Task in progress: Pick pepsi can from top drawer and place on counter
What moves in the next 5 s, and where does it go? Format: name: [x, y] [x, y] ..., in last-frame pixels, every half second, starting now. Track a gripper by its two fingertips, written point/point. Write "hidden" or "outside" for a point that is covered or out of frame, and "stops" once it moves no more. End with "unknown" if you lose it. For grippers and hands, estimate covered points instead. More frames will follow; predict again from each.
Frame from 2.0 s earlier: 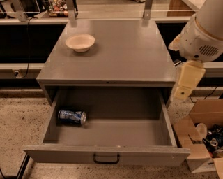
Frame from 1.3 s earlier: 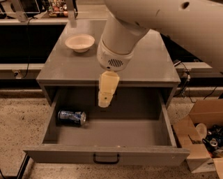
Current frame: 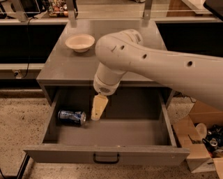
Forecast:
robot gripper with yellow fingers: [95, 119]/[100, 78] [95, 119]/[100, 77] [95, 119]/[100, 77] [95, 118]/[100, 79] [95, 116]/[99, 84] [95, 117]/[99, 81] [95, 118]/[99, 75] [96, 114]/[99, 71] [98, 107]/[101, 64] [101, 101]/[104, 56] [95, 110]/[97, 63]

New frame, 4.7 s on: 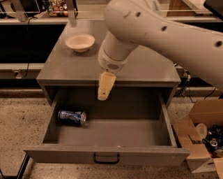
robot gripper with yellow fingers: [101, 99]/[105, 53] [91, 115]/[93, 68] [85, 128]/[84, 79] [82, 137]/[79, 90] [80, 140]/[78, 93] [80, 140]/[79, 94] [83, 137]/[83, 92] [78, 136]/[81, 92] [74, 134]/[78, 92] [70, 135]/[77, 95] [70, 137]/[78, 98]

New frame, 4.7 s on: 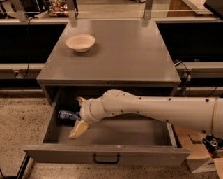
robot gripper with yellow fingers: [70, 138]/[77, 98] [70, 136]/[79, 97] [70, 133]/[80, 96] [69, 130]/[81, 95] [68, 130]/[81, 96] [67, 131]/[80, 97] [68, 133]/[81, 99] [70, 128]/[79, 107] [71, 126]/[78, 110] [73, 124]/[79, 109] [78, 123]/[81, 105]

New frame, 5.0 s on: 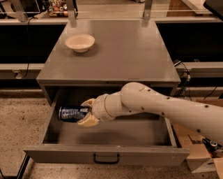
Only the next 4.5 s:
blue pepsi can: [75, 114] [92, 102] [108, 90] [122, 77] [132, 63] [133, 59] [133, 59] [131, 60] [131, 61] [132, 62]
robot gripper with yellow fingers: [78, 123]/[81, 105] [95, 111]/[97, 93] [111, 99]/[113, 80] [125, 86]/[127, 68] [134, 71]/[138, 56] [134, 66]/[139, 53] [134, 66]/[139, 53] [134, 67]/[139, 53] [137, 71]/[142, 49] [139, 74]/[146, 45]

